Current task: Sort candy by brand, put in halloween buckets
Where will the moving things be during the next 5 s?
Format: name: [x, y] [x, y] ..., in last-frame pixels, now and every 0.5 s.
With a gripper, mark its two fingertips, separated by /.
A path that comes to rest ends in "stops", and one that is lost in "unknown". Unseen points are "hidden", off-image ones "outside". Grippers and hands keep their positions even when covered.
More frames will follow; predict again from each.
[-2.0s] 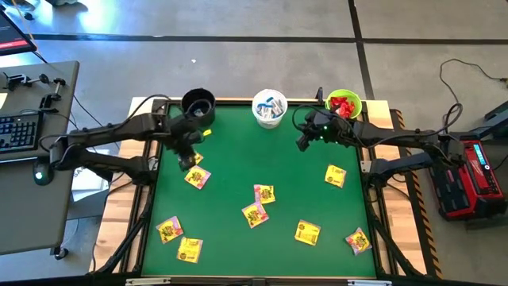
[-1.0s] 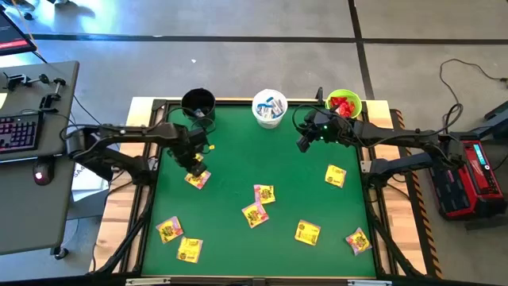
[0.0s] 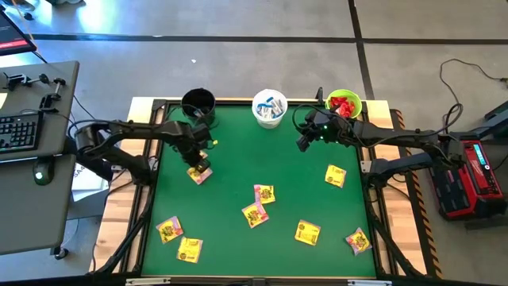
yellow and pink candy packet: [199, 173] [212, 161] [206, 126] [203, 106] [202, 109] [202, 111] [202, 112] hidden hidden hidden hidden
robot's left gripper: [197, 166]/[197, 166] [209, 153]/[209, 153] [204, 103]/[204, 103] [198, 98]/[198, 98] [200, 102]/[200, 102] [200, 105]/[201, 106] [201, 97]/[204, 101] [214, 102]/[217, 107] [220, 109]/[222, 114] [221, 115]/[223, 119] [223, 119]/[225, 125]
robot's right gripper: [296, 128]/[299, 125] [297, 126]/[300, 123] [298, 125]/[300, 123] [297, 125]/[300, 123] [296, 127]/[298, 125] [290, 129]/[292, 127] [291, 143]/[293, 140] [322, 172]/[327, 165] [327, 178]/[331, 170] [325, 178]/[327, 175] [318, 176]/[318, 175]

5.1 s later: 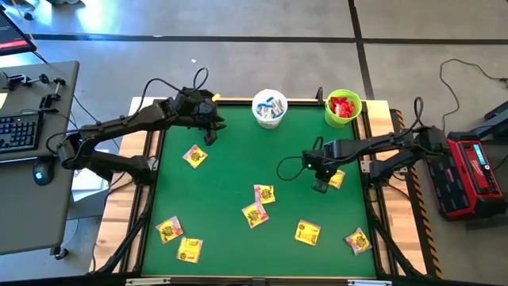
yellow candy packet: [334, 178] [335, 178] [335, 178] [335, 178] [333, 177] [329, 174] [323, 172] [311, 169] [300, 166] [274, 149] [262, 143]
robot's left gripper: [224, 120]/[226, 126] [225, 122]/[226, 127] [223, 124]/[225, 129] [223, 124]/[225, 130] [223, 124]/[225, 130] [223, 124]/[224, 130] [223, 124]/[224, 130] [223, 124]/[224, 130] [227, 128]/[228, 133] [241, 126]/[241, 132] [245, 124]/[244, 134]
robot's right gripper: [320, 177]/[321, 175] [322, 182]/[324, 174] [324, 182]/[324, 181] [321, 179]/[321, 179] [346, 191]/[346, 191] [317, 179]/[317, 179] [318, 176]/[325, 169] [317, 173]/[319, 171] [297, 166]/[297, 166] [265, 144]/[265, 144] [259, 141]/[259, 141]

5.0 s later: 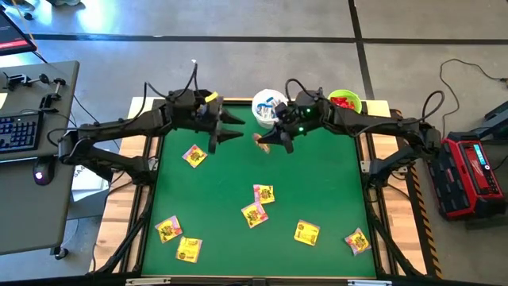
yellow candy packet: [262, 143] [261, 146] [259, 147] [250, 134] [225, 114] [202, 103] [204, 107] stops
robot's left gripper: [245, 123]/[244, 133] [257, 135]/[254, 146] [254, 144]/[254, 145] [247, 135]/[247, 135] [219, 109]/[219, 109] [197, 104]/[197, 105] [200, 109]/[200, 109] [199, 105]/[204, 109] [207, 142]/[207, 148] [191, 191]/[189, 198] [197, 232]/[196, 239]
robot's right gripper: [259, 141]/[259, 141] [258, 142]/[258, 142] [258, 143]/[258, 143] [260, 133]/[258, 129] [261, 119]/[261, 115] [261, 117]/[261, 113] [262, 122]/[263, 118] [262, 127]/[264, 122] [265, 130]/[267, 124] [269, 136]/[270, 129] [275, 141]/[275, 134]

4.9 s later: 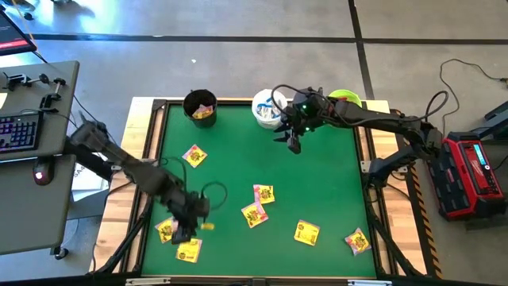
yellow candy packet: [189, 249] [189, 249] [189, 249] [189, 249] [191, 249] [199, 249] [219, 201] [222, 137] [203, 104] stops
robot's left gripper: [196, 227]/[195, 234] [184, 241]/[184, 250] [187, 230]/[185, 242] [186, 234]/[182, 245] [186, 240]/[184, 244] [190, 245]/[190, 245] [209, 207]/[209, 207] [222, 141]/[222, 141] [197, 112]/[197, 112] [198, 112]/[198, 112] [194, 106]/[194, 106]
robot's right gripper: [273, 140]/[274, 133] [278, 144]/[279, 137] [278, 144]/[279, 137] [278, 144]/[279, 137] [279, 142]/[279, 134] [279, 142]/[279, 134] [277, 140]/[278, 133] [276, 139]/[277, 131] [273, 131]/[275, 125] [272, 125]/[276, 120] [272, 125]/[276, 120]

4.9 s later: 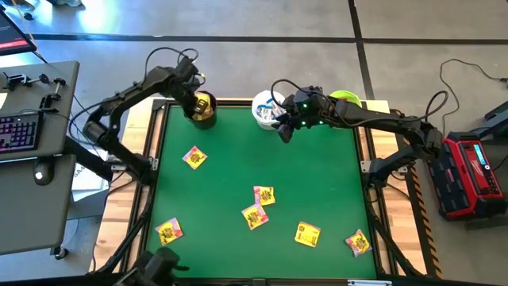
yellow and pink candy packet: [264, 195] [264, 195] [264, 195] [264, 195] [264, 195] [263, 194] [254, 186] [232, 138] [212, 104] [206, 102] [208, 105]
robot's left gripper: [194, 107]/[194, 107] [197, 107]/[197, 108] [209, 93]/[213, 97] [220, 88]/[224, 94] [229, 102]/[232, 108] [210, 111]/[213, 116] [205, 115]/[208, 120] [198, 112]/[200, 116] [194, 109]/[195, 111] stops
robot's right gripper: [272, 125]/[276, 120] [272, 126]/[276, 121] [271, 146]/[273, 142] [276, 185]/[277, 183] [271, 193]/[277, 189] [265, 190]/[270, 188] [261, 180]/[261, 180] [238, 128]/[238, 128] [214, 92]/[214, 92] [211, 99]/[211, 99] [212, 99]/[213, 98]

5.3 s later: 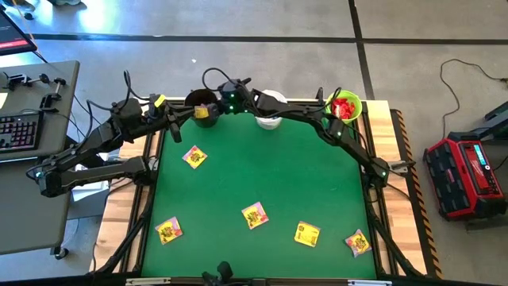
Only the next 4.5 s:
yellow and pink candy packet: [358, 243] [358, 243] [358, 243] [358, 243] [358, 243] [358, 243] [347, 236] [319, 217] [291, 199] [260, 157]
robot's left gripper: [193, 108]/[194, 110] [194, 111]/[195, 113] [195, 114]/[196, 117] [195, 115]/[196, 117] [199, 117]/[200, 119] [200, 119]/[201, 122] [199, 121]/[200, 124] [199, 121]/[200, 123] [203, 121]/[204, 124] [220, 130]/[220, 132]
robot's right gripper: [207, 106]/[211, 104] [217, 138]/[217, 138] [251, 168]/[251, 168] [310, 202]/[310, 202] [348, 244]/[348, 242] [349, 247]/[348, 238] [351, 244]/[350, 237] [351, 243]/[351, 243] [310, 229]/[310, 229] [264, 147]/[264, 147]

